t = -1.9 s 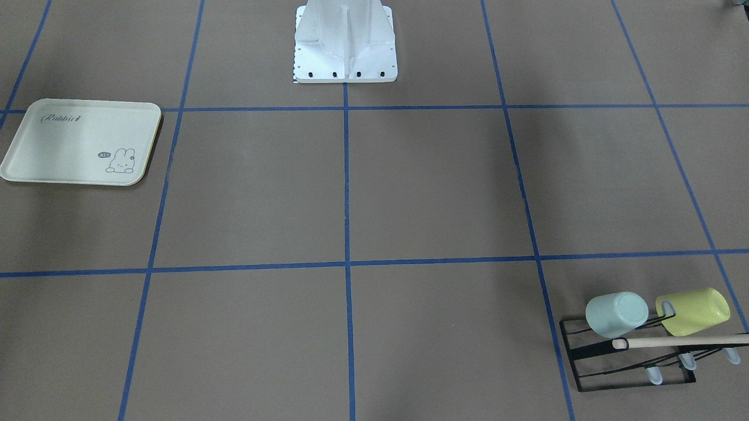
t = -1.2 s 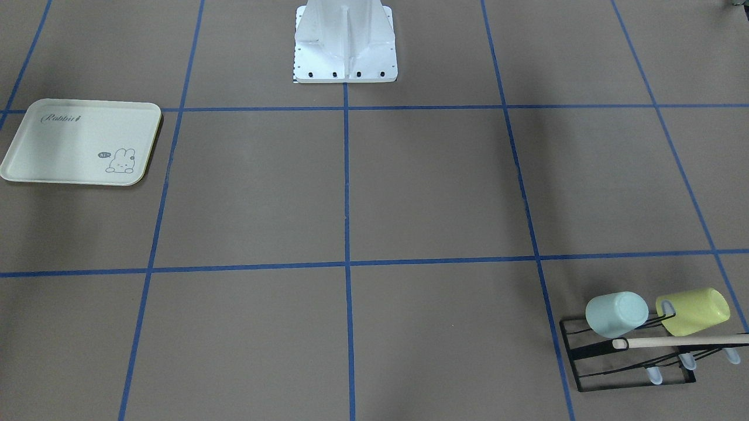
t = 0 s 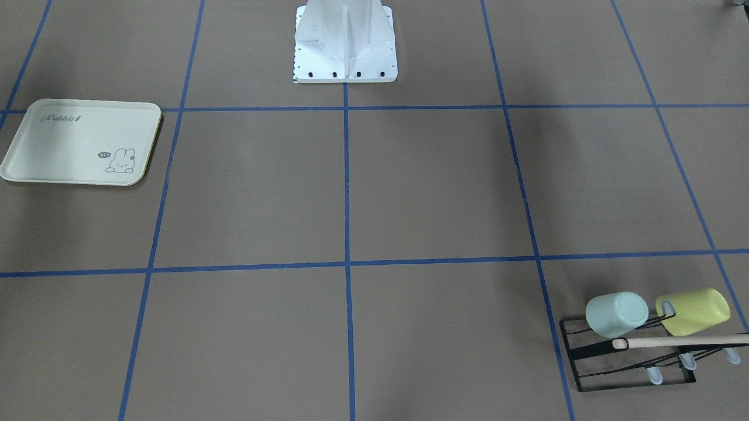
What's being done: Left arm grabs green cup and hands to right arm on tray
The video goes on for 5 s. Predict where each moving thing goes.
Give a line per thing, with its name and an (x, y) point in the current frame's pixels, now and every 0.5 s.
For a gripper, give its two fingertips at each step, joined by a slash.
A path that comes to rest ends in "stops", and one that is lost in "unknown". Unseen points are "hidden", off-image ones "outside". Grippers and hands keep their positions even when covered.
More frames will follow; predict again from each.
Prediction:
pale green cup: (617, 313) (617, 313) (617, 313) (617, 313) (617, 313) (617, 313) (617, 313) (617, 313) (617, 313) (625, 315) (637, 315)
robot's left gripper: outside outside/(709, 189) (696, 250)/(644, 243) (660, 280)/(608, 274) (643, 289)/(593, 285) (639, 291)/(593, 289) (644, 298)/(596, 296) (643, 303)/(596, 301) (649, 309)/(601, 307) (644, 312)/(604, 310) (668, 315)/(627, 313)

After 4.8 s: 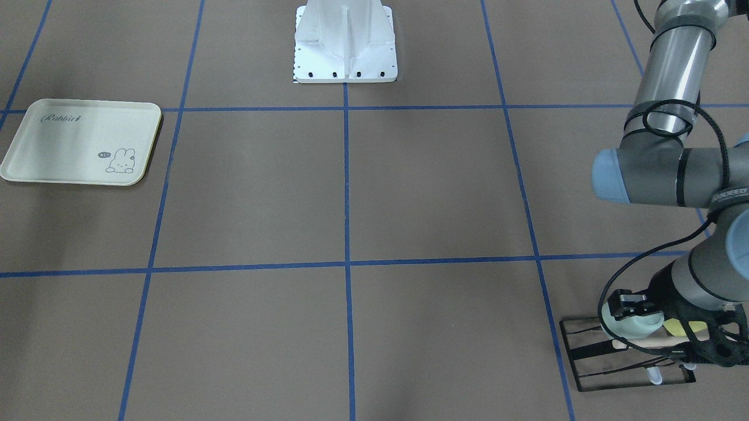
pale green cup: (632, 317) (646, 311) (592, 244) (504, 199) (431, 178) (416, 156) (402, 134) (396, 97) (394, 51) (383, 31) (369, 21)
robot's left gripper: (656, 315)/(618, 314) (677, 296)/(634, 295) (652, 228)/(608, 228) (523, 180)/(488, 182) (437, 175)/(408, 173) (413, 165)/(397, 163) (415, 136)/(409, 134) (405, 94)/(405, 92) (404, 48)/(407, 47) (393, 24)/(396, 25) (380, 16)/(382, 18)
robot's right gripper: outside outside outside (72, 185)/(23, 198) (163, 167)/(123, 184) (212, 125)/(183, 148) (274, 72)/(251, 102) (316, 46)/(300, 80) (339, 35)/(330, 67) (344, 33)/(337, 65) (346, 24)/(341, 56)

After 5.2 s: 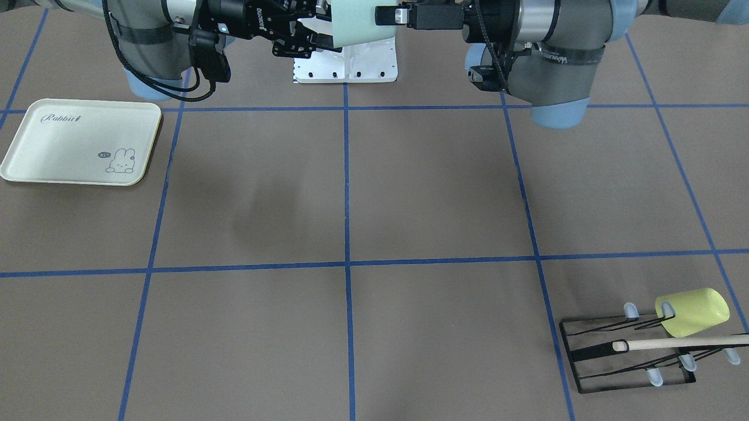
pale green cup: (363, 16) (355, 11) (347, 6) (340, 2) (270, 65) (198, 128) (99, 157) (80, 148) (67, 137) stops
robot's left gripper: (373, 14)/(375, 15) (363, 6)/(363, 8) (359, 1)/(359, 4) outside/(376, 1) (394, 38)/(400, 36) (394, 83)/(387, 81) (388, 90)/(376, 93) stops
robot's right gripper: (345, 18)/(342, 48) (345, 14)/(343, 37) (342, 17)/(342, 25) (336, 16)/(336, 19) (275, 80)/(275, 82) (181, 145)/(180, 146) (89, 167)/(87, 167) (58, 144)/(56, 144) (48, 141)/(46, 142) stops

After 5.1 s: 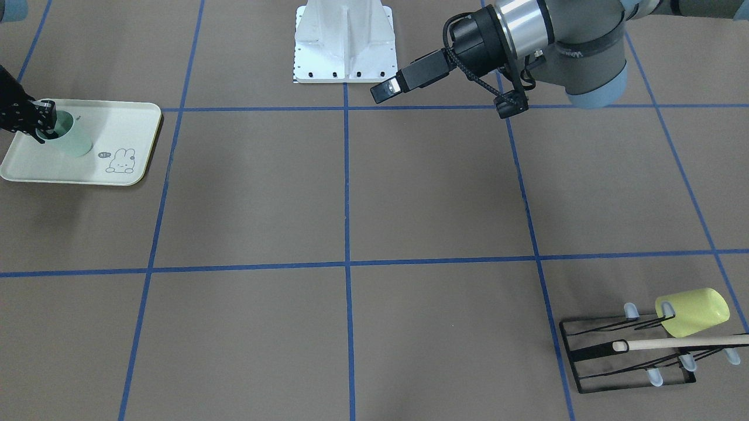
robot's left gripper: (386, 93)/(374, 97) (398, 128)/(380, 135) (498, 180)/(477, 186) (661, 213)/(631, 214) outside/(728, 203) outside outside outside outside stops
robot's right gripper: (55, 140)/(45, 141) (53, 121)/(15, 128) (22, 132)/outside outside outside outside outside outside outside outside outside

